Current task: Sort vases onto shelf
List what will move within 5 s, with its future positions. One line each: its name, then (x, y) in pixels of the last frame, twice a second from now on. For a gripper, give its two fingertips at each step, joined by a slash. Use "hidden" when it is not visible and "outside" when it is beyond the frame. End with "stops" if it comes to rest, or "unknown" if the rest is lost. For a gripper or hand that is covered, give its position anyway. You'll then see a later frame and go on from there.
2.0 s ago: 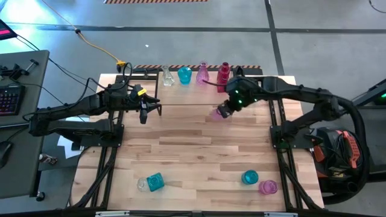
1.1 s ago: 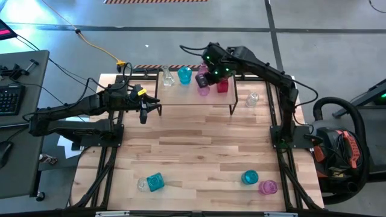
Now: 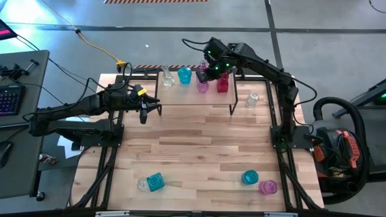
robot's left gripper: (160, 101)/(161, 104) (160, 101)/(161, 104) (160, 101)/(161, 104) (160, 101)/(161, 105) (160, 101)/(161, 104) (160, 101)/(161, 104) (160, 101)/(161, 104) (160, 101)/(161, 104) (160, 101)/(161, 104) (166, 99)/(166, 102) (170, 122)/(170, 124)
robot's right gripper: (205, 80)/(205, 80) (206, 79)/(207, 79) (205, 79)/(206, 78) (204, 78)/(206, 78) (204, 78)/(207, 77) (208, 75)/(211, 74) (218, 80)/(221, 78) (230, 92)/(232, 89) (234, 103)/(235, 101) stops

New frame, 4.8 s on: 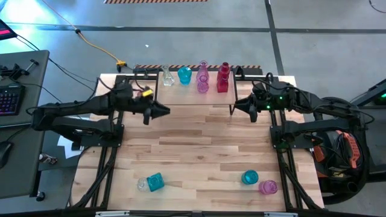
square teal glass vase: (155, 182) (155, 182) (155, 182) (155, 182) (155, 182) (155, 182) (155, 182) (156, 181) (155, 180) (155, 176) (158, 164)
robot's left gripper: (170, 110)/(170, 113) (165, 137)/(165, 139) (154, 146)/(155, 149) (154, 164)/(155, 168) (151, 174)/(152, 178) (152, 176)/(152, 180) (154, 177)/(154, 181) (155, 174)/(156, 178) (155, 177)/(155, 177) (154, 176)/(154, 176) (157, 161)/(157, 162)

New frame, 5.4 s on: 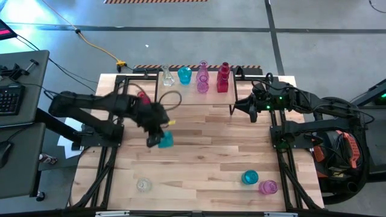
square teal glass vase: (165, 139) (174, 115) (181, 95) (184, 86) (185, 85) (185, 85) (185, 85) (187, 89) stops
robot's left gripper: (164, 135)/(164, 136) (173, 110)/(173, 111) (181, 93)/(181, 94) (182, 83)/(182, 84) (183, 83)/(183, 84) (183, 82)/(183, 84) (183, 81)/(183, 84) (186, 77)/(186, 80) (186, 75)/(187, 79) (189, 74)/(189, 78) (190, 87)/(190, 91)

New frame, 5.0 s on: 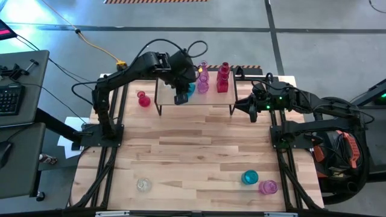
robot's left gripper: (190, 87)/(190, 91) (186, 95)/(187, 98) (186, 93)/(187, 96) (184, 92)/(185, 95) (181, 89)/(182, 92) (183, 92)/(184, 96) (196, 83)/(197, 86) (197, 78)/(198, 81) (194, 78)/(195, 81) stops

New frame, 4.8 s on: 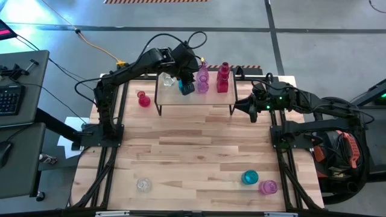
robot's left gripper: (193, 77)/(194, 80) (190, 76)/(191, 80) (165, 94)/(166, 97) (146, 123)/(146, 126) (139, 157)/(139, 161) (138, 174)/(139, 178) (140, 179)/(140, 183) (141, 181)/(141, 184) (141, 183)/(142, 184) (141, 184)/(141, 184) (143, 180)/(143, 180)

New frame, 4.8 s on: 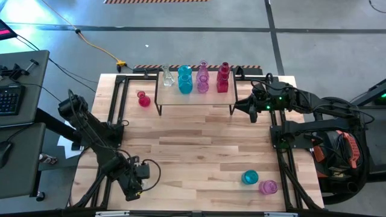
round clear glass vase: (142, 184) (145, 171) (152, 145) (159, 119) (164, 98) (165, 93) (166, 89) stops
robot's left gripper: (141, 183)/(141, 183) (147, 167)/(147, 167) (157, 136)/(157, 136) (161, 110)/(161, 110) (163, 98)/(163, 98) (163, 90)/(163, 90) (165, 89)/(165, 89) (165, 87)/(165, 88) (165, 85)/(165, 87) (164, 88)/(164, 90) (165, 94)/(165, 96)

